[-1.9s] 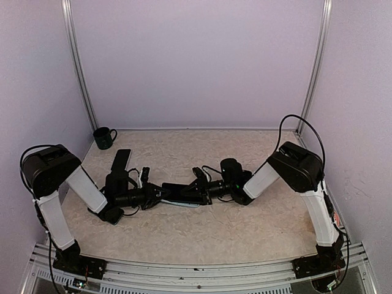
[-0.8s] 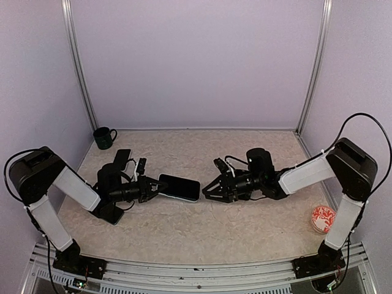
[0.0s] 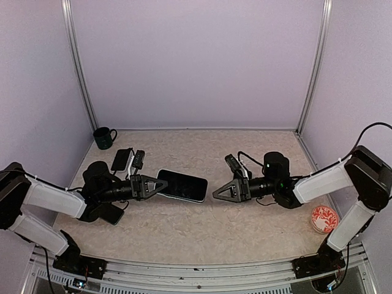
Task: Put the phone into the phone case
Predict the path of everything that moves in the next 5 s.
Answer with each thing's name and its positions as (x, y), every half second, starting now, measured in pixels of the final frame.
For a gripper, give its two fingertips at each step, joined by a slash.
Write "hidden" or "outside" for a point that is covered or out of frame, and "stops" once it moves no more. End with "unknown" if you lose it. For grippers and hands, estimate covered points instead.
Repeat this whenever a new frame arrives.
black-screen smartphone: (182, 186) (185, 183) (187, 181) (188, 181) (188, 180) (188, 179) (186, 181) (186, 182) (186, 184) (186, 187) (186, 188)
light blue phone case: (182, 186) (185, 183) (187, 182) (188, 181) (188, 180) (188, 179) (186, 181) (186, 182) (186, 184) (186, 187) (186, 188)
robot's left gripper: (167, 184)/(167, 183) (169, 181)/(169, 180) (173, 179)/(172, 178) (172, 179)/(172, 178) (172, 177)/(172, 176) (173, 178)/(172, 177) (173, 179)/(172, 177) (174, 179)/(174, 178) (174, 182)/(175, 181) stops
robot's right gripper: (214, 194)/(214, 195) (210, 192)/(207, 192) (215, 193)/(209, 193) (216, 194)/(210, 195) (212, 187)/(208, 187) (210, 188)/(208, 188) (206, 189)/(206, 189) (206, 187)/(205, 187) (206, 190)/(206, 190) (205, 185)/(204, 185) (204, 186)/(204, 185)

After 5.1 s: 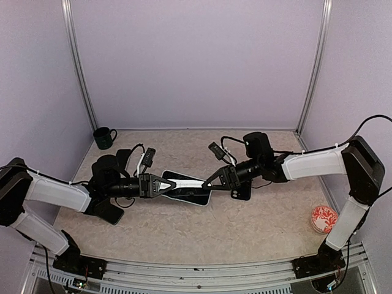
black-screen smartphone: (186, 188) (193, 198) (198, 202) (201, 202) (206, 187) (210, 172) (213, 165) (213, 165) (212, 166) stops
light blue phone case: (186, 188) (193, 198) (198, 202) (201, 202) (206, 187) (210, 172) (213, 165) (213, 165) (212, 166) stops
robot's left gripper: (175, 185)/(175, 185) (182, 194)/(182, 194) (187, 197)/(188, 197) (191, 196)/(192, 196) (185, 177)/(190, 176) (186, 193)/(191, 193) (202, 193)/(208, 193) (209, 190)/(212, 189) (210, 191)/(212, 191) (210, 193)/(211, 192) (207, 191)/(210, 188)
robot's right gripper: (204, 186)/(204, 186) (204, 190)/(203, 189) (202, 194)/(201, 193) (204, 199)/(203, 199) (207, 193)/(207, 193) (215, 170)/(215, 170) (217, 162)/(217, 162) (217, 164)/(217, 163) (216, 166)/(216, 165) stops

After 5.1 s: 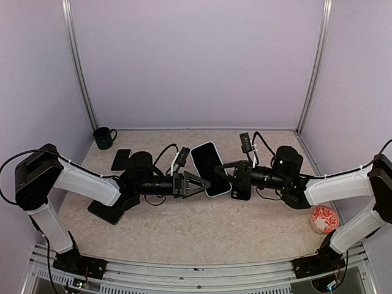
black-screen smartphone: (211, 170) (209, 173) (208, 176) (208, 182) (206, 184) (205, 184) (203, 186) (199, 184) stops
light blue phone case: (211, 170) (209, 173) (208, 176) (208, 182) (206, 184) (205, 184) (203, 186) (199, 184) stops
robot's left gripper: (206, 187)/(209, 185) (203, 182)/(206, 181) (204, 182)/(205, 181) (199, 181)/(206, 178) (199, 179)/(202, 178) (198, 179)/(200, 178) (197, 178)/(197, 178) (192, 175)/(193, 175) stops
robot's right gripper: (216, 169)/(216, 168) (213, 173)/(214, 172) (213, 174)/(213, 174) (211, 181)/(212, 181) (210, 183)/(210, 183) (208, 183)/(209, 183) (207, 190)/(208, 190) (209, 196)/(209, 196) (209, 200)/(209, 200) (207, 202)/(208, 202) (204, 198)/(205, 198)

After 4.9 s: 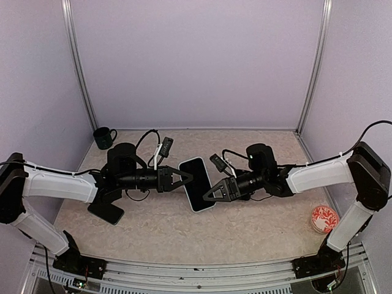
black-screen smartphone: (197, 184) (197, 186) (184, 175) (171, 164) (162, 163) (161, 166) (162, 169) stops
light blue phone case: (197, 184) (197, 186) (184, 175) (171, 165) (162, 164) (161, 167) (162, 169) stops
robot's left gripper: (191, 177)/(192, 177) (190, 177)/(192, 178) (156, 162)/(168, 158) (118, 169)/(132, 157) (107, 177)/(121, 162) (105, 178)/(118, 162) (110, 182)/(126, 168) (123, 178)/(142, 167) (155, 175)/(177, 174) (151, 175)/(173, 176) (149, 178)/(170, 179)
robot's right gripper: (204, 198)/(205, 198) (206, 199)/(206, 198) (195, 188)/(196, 188) (176, 175)/(177, 176) (161, 170)/(162, 171) (161, 173)/(163, 176) (163, 175)/(168, 179) (175, 178)/(182, 181) (188, 171)/(203, 174) (200, 175)/(215, 176) (200, 176)/(215, 176)

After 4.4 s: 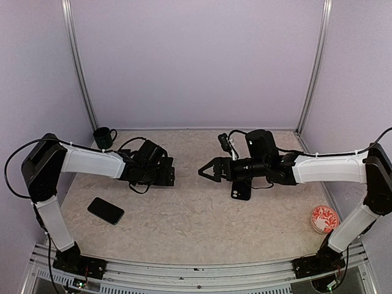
black-screen smartphone: (163, 170) (163, 170) (162, 170) (159, 168) (153, 164) (147, 160) stops
light blue phone case: (163, 170) (163, 170) (162, 170) (159, 168) (153, 164) (147, 160) stops
robot's left gripper: (151, 177)/(173, 178) (148, 178)/(170, 180) (151, 177)/(172, 178) (150, 176)/(167, 176) (137, 166)/(154, 166) (135, 164)/(152, 165) (135, 165)/(155, 165) (126, 162)/(149, 157) (103, 195)/(124, 181) (94, 214)/(111, 197) (94, 218)/(109, 200)
robot's right gripper: (199, 172)/(214, 173) (200, 176)/(215, 176) (201, 177)/(216, 177) (201, 177)/(216, 178) (201, 179)/(215, 179) (202, 181)/(216, 181) (202, 181)/(217, 181) (201, 182)/(216, 183) (200, 185)/(214, 186) stops

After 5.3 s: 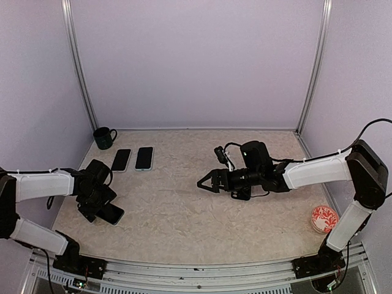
dark teal-edged smartphone: (106, 211) (106, 211) (123, 209) (143, 207) (169, 207) (171, 208) (171, 208) (171, 208) (175, 209) (182, 213) (188, 217)
black phone case: (241, 185) (241, 185) (241, 185) (241, 185) (241, 185) (241, 185) (241, 185) (241, 185) (241, 185) (237, 181) (231, 174)
robot's left gripper: (95, 217)/(110, 199) (95, 217)/(109, 205) (101, 212)/(115, 201) (133, 206)/(146, 197) (168, 195)/(181, 187) (173, 192)/(188, 184) (151, 201)/(170, 194) (155, 204)/(174, 199) (164, 205)/(184, 200) (173, 207)/(193, 201) (184, 212)/(204, 204)
robot's right gripper: (199, 184)/(212, 184) (199, 184)/(212, 184) (199, 183)/(213, 183) (207, 177)/(222, 178) (234, 168)/(251, 171) (237, 159)/(255, 158) (241, 172)/(258, 166) (243, 173)/(256, 166) (245, 173)/(250, 170) (247, 173)/(247, 172) (247, 170)/(247, 170)

